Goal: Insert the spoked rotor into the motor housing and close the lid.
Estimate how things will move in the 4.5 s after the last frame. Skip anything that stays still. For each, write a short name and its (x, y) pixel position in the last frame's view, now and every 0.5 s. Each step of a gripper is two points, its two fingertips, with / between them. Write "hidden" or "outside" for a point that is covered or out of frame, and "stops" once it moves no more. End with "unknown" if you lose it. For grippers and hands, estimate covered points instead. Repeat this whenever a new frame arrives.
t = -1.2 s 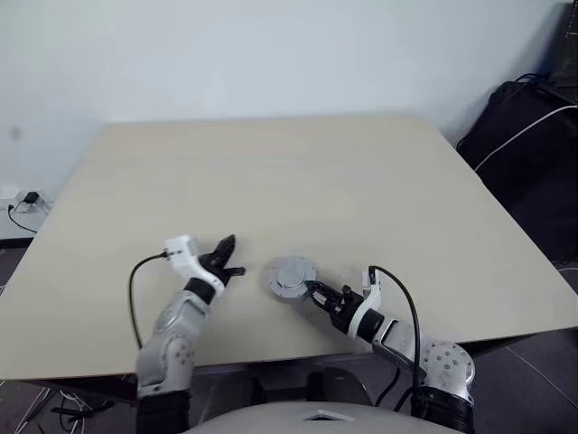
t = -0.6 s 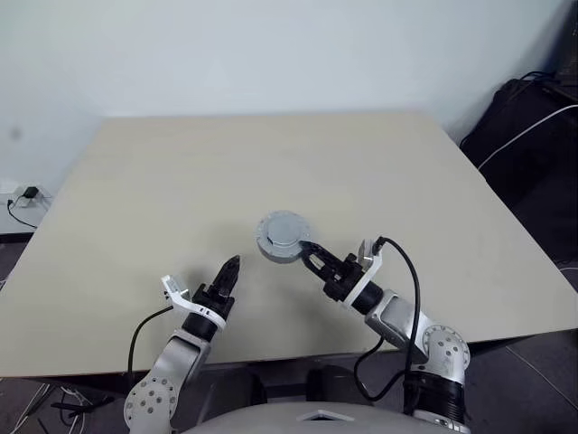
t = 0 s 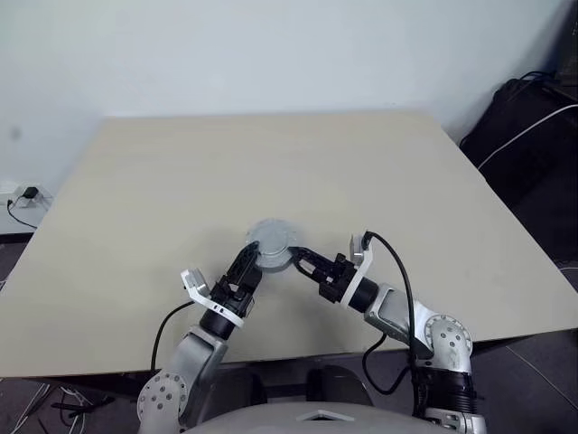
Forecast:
round gray motor housing: (273, 245) (263, 258) (263, 259) (238, 224) (228, 211) (221, 216) (218, 229) stops
left gripper: (257, 241)/(256, 261) (266, 241)/(263, 263) (266, 245)/(263, 266) (240, 212)/(238, 233) (231, 200)/(230, 218) (227, 200)/(225, 221) (207, 225)/(233, 233) (182, 266)/(219, 268) (185, 249)/(224, 250) (190, 254)/(228, 257)
right gripper: (288, 248)/(291, 259) (280, 259)/(283, 269) (284, 261)/(291, 272) (309, 278)/(338, 258) (316, 269)/(349, 254) (318, 271)/(351, 257) (318, 271)/(351, 259) (342, 256)/(380, 253) (346, 263)/(383, 262) (351, 267)/(389, 267)

